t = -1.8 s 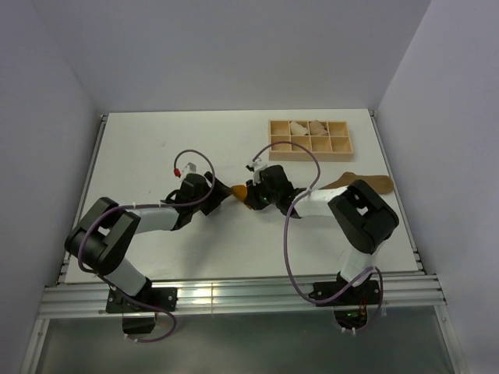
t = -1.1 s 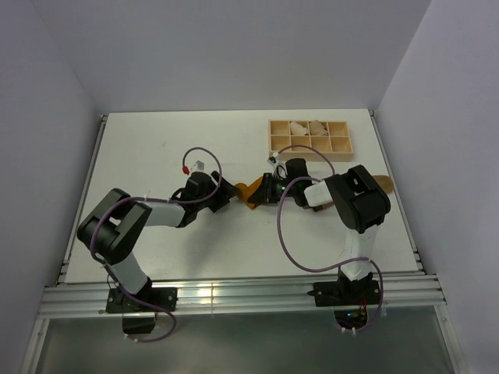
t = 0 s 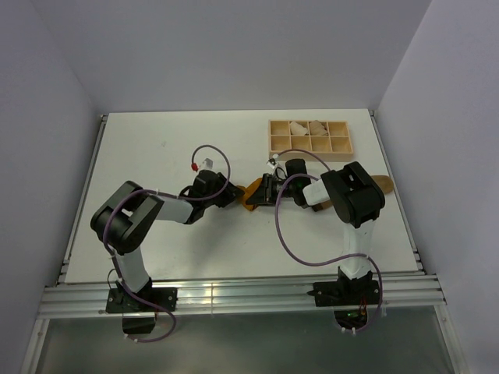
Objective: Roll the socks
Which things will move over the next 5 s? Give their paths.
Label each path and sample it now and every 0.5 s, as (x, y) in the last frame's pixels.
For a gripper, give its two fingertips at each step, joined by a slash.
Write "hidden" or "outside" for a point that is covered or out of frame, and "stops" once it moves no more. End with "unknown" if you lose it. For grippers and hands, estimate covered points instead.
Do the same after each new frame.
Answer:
robot's left gripper: (239, 195)/(243, 192) (240, 194)/(243, 192) (240, 194)/(244, 192) (240, 195)/(243, 193) (240, 195)/(244, 193) (240, 195)/(243, 192) (232, 198)/(243, 188) (228, 200)/(239, 189) (233, 197)/(243, 188) (236, 195)/(246, 187) (237, 193)/(246, 186)
robot's right gripper: (247, 203)/(249, 204) (256, 197)/(265, 197) (245, 205)/(257, 195) (245, 208)/(256, 197) (245, 207)/(253, 198) (246, 203)/(247, 201) (245, 201)/(245, 201) (250, 198)/(250, 197) stops

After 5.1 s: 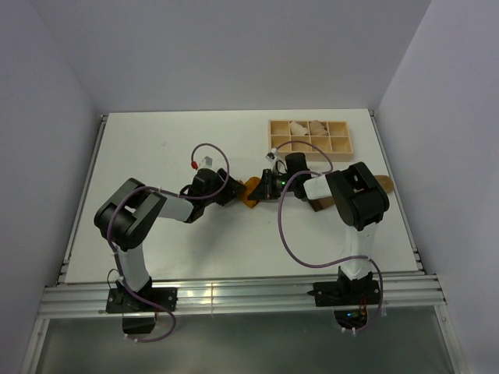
orange sock: (252, 192) (252, 192) (251, 192) (249, 191) hidden (246, 192) hidden (232, 192) stops
robot's left gripper: (238, 193)/(245, 187) (240, 191)/(243, 189) (239, 192)/(242, 189) (237, 193)/(241, 190) (237, 193)/(241, 191) (235, 193)/(239, 191) (218, 200)/(231, 188) (210, 198)/(222, 186) (214, 199)/(224, 188) (216, 198)/(225, 188) (220, 193)/(221, 192)
robot's right gripper: (250, 199)/(250, 199) (249, 200)/(253, 200) (254, 202)/(267, 197) (242, 205)/(255, 195) (240, 209)/(250, 198) (245, 204)/(246, 203) (239, 203)/(239, 202) (233, 201)/(234, 200) (231, 202)/(232, 202) stops

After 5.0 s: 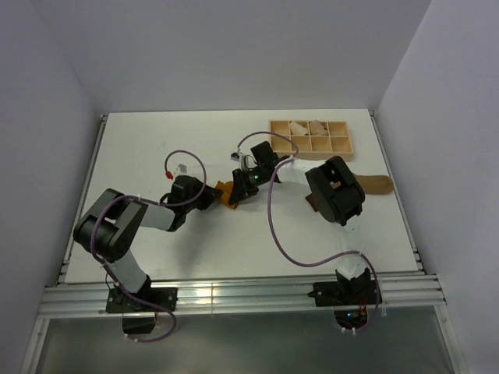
robot's left gripper: (220, 193)/(221, 192) (221, 192)/(222, 191) (221, 192)/(222, 191) (221, 193)/(223, 192) (221, 194)/(223, 193) (220, 194)/(222, 193) (209, 200)/(221, 188) (196, 201)/(206, 189) (202, 198)/(211, 188) (208, 204)/(218, 194) (215, 198)/(224, 189)
robot's right gripper: (230, 205)/(232, 204) (240, 209)/(251, 200) (228, 205)/(239, 191) (224, 206)/(233, 194) (224, 209)/(231, 198) (225, 205)/(229, 200) (223, 202)/(226, 198) (224, 200)/(227, 198) (227, 202)/(229, 201) (230, 203)/(231, 204) (230, 203)/(232, 204)

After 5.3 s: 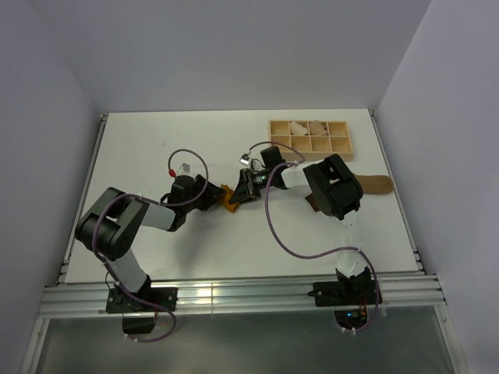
robot's left gripper: (220, 197)/(226, 191) (223, 194)/(226, 191) (222, 195)/(225, 192) (220, 196)/(224, 193) (220, 196)/(224, 193) (217, 196)/(220, 193) (203, 197)/(215, 184) (186, 198)/(198, 183) (205, 201)/(216, 188) (215, 195)/(224, 182) (217, 191)/(224, 180)
robot's right gripper: (230, 204)/(232, 204) (236, 200)/(243, 200) (230, 199)/(241, 190) (223, 211)/(233, 198) (223, 213)/(232, 200) (224, 207)/(229, 201) (225, 204)/(229, 198) (228, 201)/(232, 197) stops

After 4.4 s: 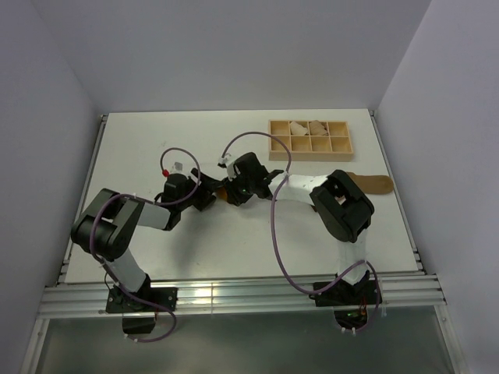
robot's left gripper: (215, 196)/(224, 183) (216, 192)/(224, 181) (218, 189)/(224, 181) (219, 186)/(219, 186) (218, 186)/(218, 186) (218, 187)/(218, 187) (218, 187)/(218, 187) (218, 188)/(218, 188) (218, 188)/(218, 188) (196, 194)/(208, 181) (158, 177)/(172, 159)
robot's right gripper: (229, 202)/(233, 198) (229, 202)/(233, 199) (229, 203)/(233, 199) (229, 203)/(233, 199) (229, 207)/(241, 195) (225, 207)/(236, 192) (222, 209)/(231, 193) (222, 204)/(230, 191) (224, 201)/(229, 194) (226, 204)/(231, 197) (244, 189)/(249, 183)

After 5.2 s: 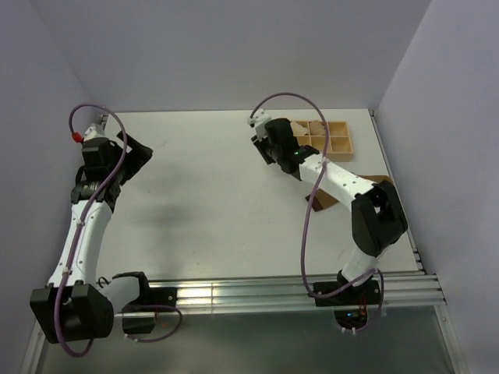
robot's left gripper: (133, 167)/(150, 150) (126, 178)/(146, 163) (125, 178)/(146, 163) (126, 179)/(146, 164) (127, 179)/(147, 165) (129, 181)/(149, 166) (135, 178)/(154, 164) (153, 174)/(171, 162) (162, 175)/(180, 164) stops
robot's right gripper: (265, 151)/(272, 147) (286, 142)/(292, 137) (283, 145)/(289, 140) (280, 148)/(285, 143) (279, 147)/(284, 143) (278, 145)/(283, 142) (278, 149)/(285, 144) (278, 151)/(285, 146) (279, 151)/(288, 145) (279, 148)/(290, 140) (283, 141)/(287, 138)

